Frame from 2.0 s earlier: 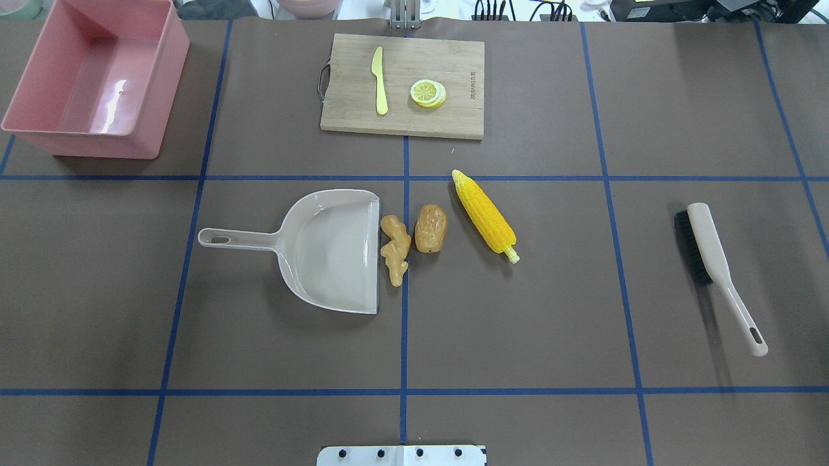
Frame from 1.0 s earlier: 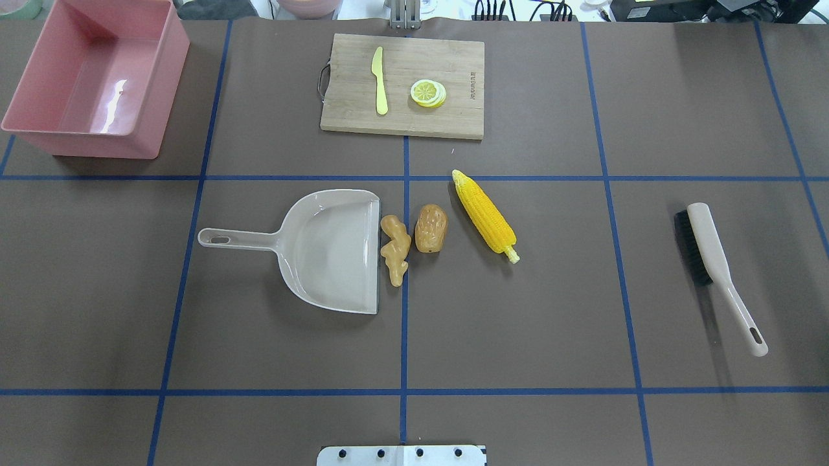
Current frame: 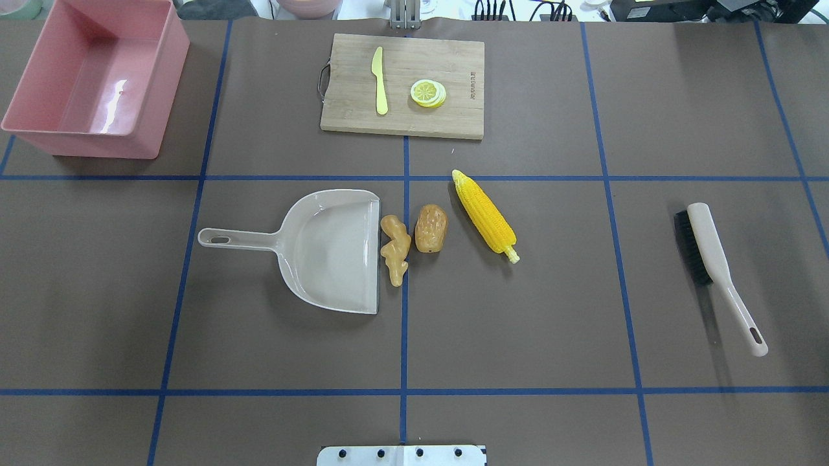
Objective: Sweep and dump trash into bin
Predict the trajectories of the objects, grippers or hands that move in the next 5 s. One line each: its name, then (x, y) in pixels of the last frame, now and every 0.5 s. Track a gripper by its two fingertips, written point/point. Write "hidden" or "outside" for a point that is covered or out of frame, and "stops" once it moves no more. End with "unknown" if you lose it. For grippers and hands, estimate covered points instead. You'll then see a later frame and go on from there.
white hand brush with black bristles: (716, 267) (716, 267) (716, 267) (716, 267) (716, 267) (716, 267) (713, 260) (709, 253) (682, 238) (635, 234) (621, 210)
robot's left gripper: outside outside outside/(15, 166) (68, 149)/(93, 180) (106, 137)/(114, 178) (112, 132)/(114, 178) (110, 133)/(113, 179) (125, 172)/(127, 222) (167, 207)/(163, 257) (193, 198)/(189, 247) (194, 197)/(191, 246)
robot's right gripper: outside outside (774, 242)/(823, 237) (728, 275)/(776, 272) (717, 303)/(765, 300) (711, 315)/(755, 310) (718, 319)/(734, 317) (717, 316)/(730, 315) (682, 289)/(696, 288) (643, 286)/(656, 282) (640, 260)/(652, 253)

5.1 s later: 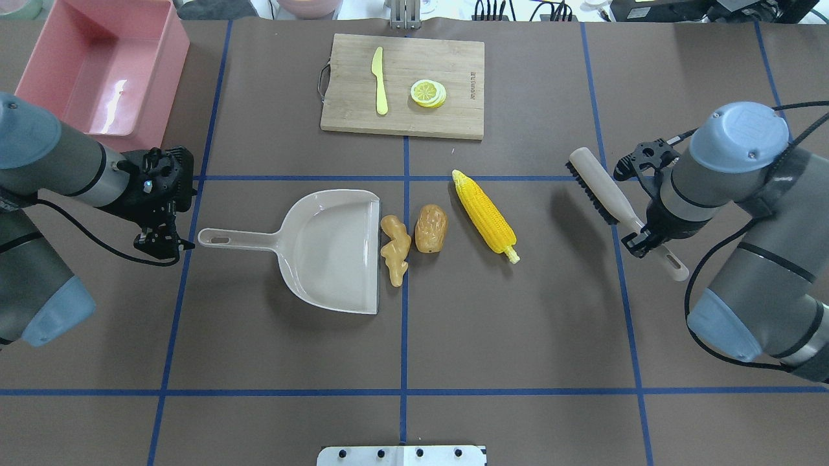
white hand brush with black bristles: (619, 206) (566, 209) (533, 229) (507, 243) (484, 254) (463, 259) (447, 262) (426, 268) (407, 270) (393, 269) (379, 268)
tan ginger root: (395, 249) (395, 249) (395, 249) (392, 249) (388, 250) (378, 253) (370, 258) (357, 264) (341, 265) (335, 265) (328, 263)
brown potato: (431, 228) (431, 228) (431, 228) (426, 229) (418, 231) (403, 233) (391, 231) (370, 228) (355, 226) (348, 225) (341, 224)
yellow corn cob: (484, 216) (484, 216) (484, 216) (469, 221) (449, 226) (431, 230) (418, 232) (399, 232) (384, 233) (376, 231) (369, 229)
robot's left gripper: (196, 197)/(193, 245) (208, 193)/(206, 239) (214, 190)/(211, 237) (214, 191)/(211, 239) (210, 201)/(207, 247) (212, 206)/(209, 252) (214, 207)/(210, 253) (214, 208)/(210, 254) (213, 208)/(208, 255) stops
robot's right gripper: (634, 253)/(646, 247) (578, 252)/(590, 246) (542, 276)/(554, 271) (517, 292)/(530, 288) (488, 306)/(501, 303) (465, 311)/(478, 309) (443, 316)/(457, 314) (416, 319)/(430, 319) (393, 324)/(406, 325) (372, 318)/(386, 320) (356, 317)/(370, 319)

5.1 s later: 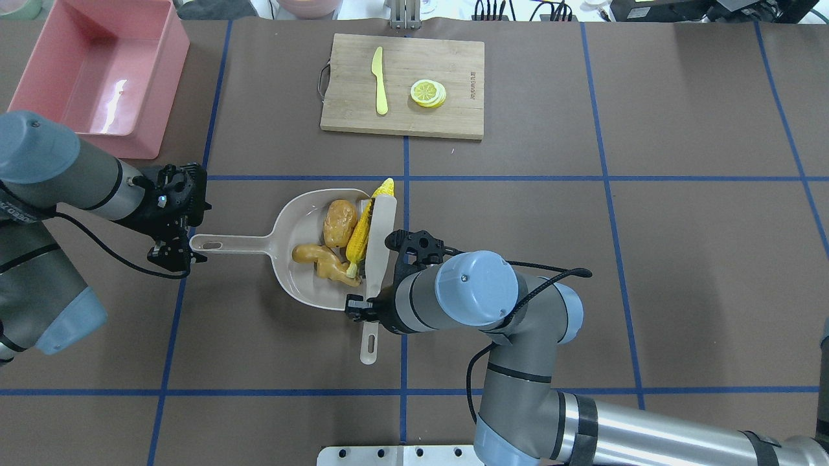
white hand brush with black bristles: (377, 268) (397, 253) (437, 233) (468, 222) (458, 218) (434, 216) (406, 236) (388, 254) (375, 261) (363, 262) (353, 264)
tan ginger root: (326, 263) (326, 263) (326, 263) (326, 263) (326, 263) (326, 263) (324, 267) (322, 269) (319, 271) (314, 274) (308, 276)
brown potato: (339, 224) (335, 221) (335, 221) (335, 221) (335, 221) (335, 221) (335, 221) (333, 222) (325, 223) (315, 225) (307, 228)
yellow corn cob: (368, 229) (370, 228) (372, 228) (372, 228) (372, 228) (371, 231) (367, 247) (366, 260) (353, 265) (343, 266) (334, 268)
robot's right gripper: (355, 317)/(368, 319) (370, 298)/(383, 301) (423, 286)/(436, 288) (470, 275)/(483, 273) (464, 267)/(477, 265) (436, 262)/(449, 260) (406, 286)/(419, 284) (385, 305)/(399, 303) (371, 312)/(385, 310) (357, 311)/(372, 311) (342, 314)/(357, 315)

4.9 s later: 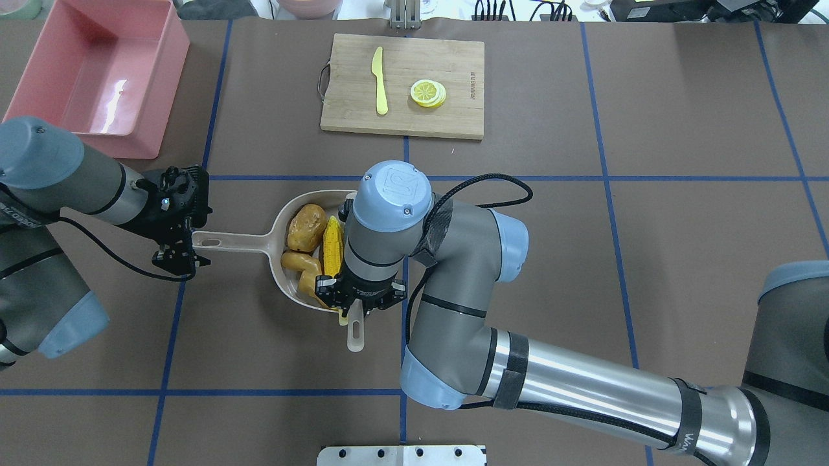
white hand brush with black bristles: (354, 264) (349, 265) (357, 264) (369, 266) (380, 269) (391, 274) (411, 280) (427, 281) (444, 275) (471, 272) (510, 269)
robot's left gripper: (210, 215)/(208, 262) (214, 219)/(211, 266) (219, 224)/(215, 270) (220, 225)/(217, 271) (221, 224)/(217, 271) (224, 223)/(220, 270) (224, 224)/(221, 269) (227, 229)/(225, 265) (229, 235)/(227, 262) stops
robot's right gripper: (344, 314)/(358, 314) (334, 316)/(349, 318) (344, 314)/(359, 315) (359, 316)/(373, 318) (365, 319)/(380, 321) (378, 326)/(393, 327) (400, 334)/(416, 335) (417, 334)/(432, 335) (434, 328)/(449, 329) (458, 328)/(473, 329) (505, 325)/(521, 325)

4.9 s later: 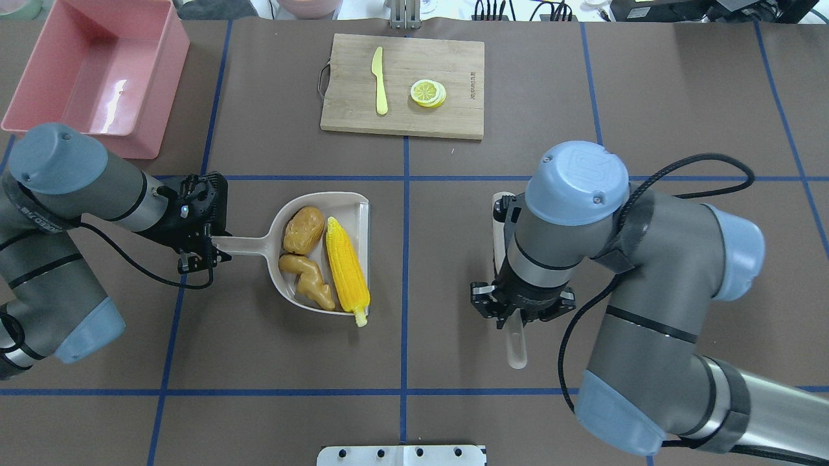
white dustpan: (304, 251) (306, 247) (308, 243) (313, 238) (322, 227) (305, 181) (210, 132) (70, 81) (21, 80) (17, 95) (10, 96)
white hand brush with black bristles: (506, 269) (536, 266) (563, 264) (587, 263) (610, 266) (669, 263) (705, 261) (728, 261) (725, 266) (720, 278) (723, 293)
tan ginger root: (307, 280) (312, 274) (316, 269) (323, 265) (331, 254) (319, 214) (233, 166) (106, 114) (34, 101) (28, 116) (40, 111)
brown potato: (303, 230) (303, 227) (304, 223) (308, 218) (315, 208) (295, 167) (198, 126) (58, 84) (8, 86) (0, 99) (1, 90)
yellow corn cob: (347, 271) (348, 262) (350, 255) (357, 249) (365, 237) (351, 191) (262, 138) (129, 81) (57, 69) (53, 88) (58, 87)
robot's left gripper: (230, 240)/(228, 259) (230, 240)/(230, 258) (233, 239)/(233, 256) (237, 237)/(238, 254) (245, 228)/(246, 246) (233, 199)/(236, 217) (141, 151)/(147, 169) outside outside outside outside
robot's right gripper: (497, 325)/(513, 326) (540, 321)/(557, 322) (558, 323)/(575, 323) (585, 323)/(602, 323) (610, 326)/(628, 325) (676, 328)/(694, 325) (724, 317)/(741, 314) (733, 318)/(748, 316) (727, 320)/(741, 318) (718, 331)/(732, 330) (722, 346)/(736, 346)

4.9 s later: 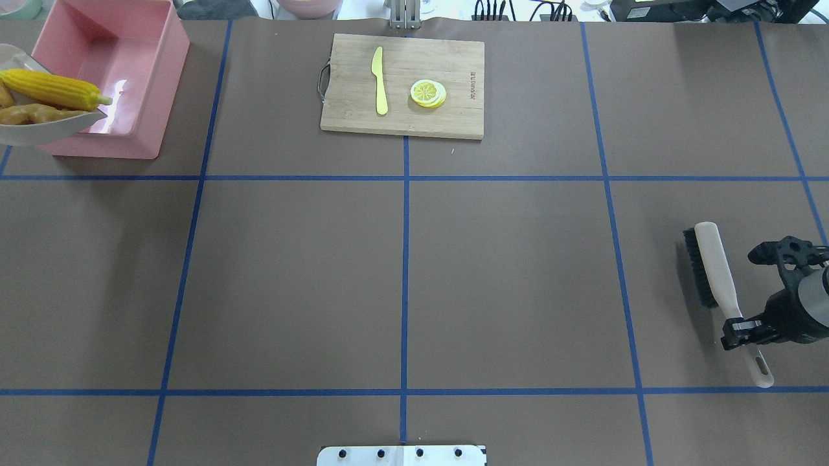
white dustpan: (10, 98) (5, 79) (4, 71) (27, 48) (99, 86) (211, 181) (292, 244) (315, 251) (324, 257) stops
tan ginger root: (38, 114) (64, 94) (136, 116) stops
brown potato: (0, 95) (25, 67) (129, 73) (129, 74) hidden hidden (129, 75) stops
yellow corn cob: (52, 89) (98, 68) (133, 47) stops
robot's left gripper: outside outside outside outside (20, 91)/(22, 110) (158, 176)/(154, 195) (218, 217)/(213, 236) (241, 226)/(237, 245) (249, 238)/(246, 255) stops
robot's right gripper: (722, 345)/(735, 344) (722, 356)/(736, 355) (723, 357)/(736, 357) (711, 354)/(749, 353) (716, 333)/(765, 333) (762, 279)/(813, 280) (823, 215)/outside outside outside outside outside

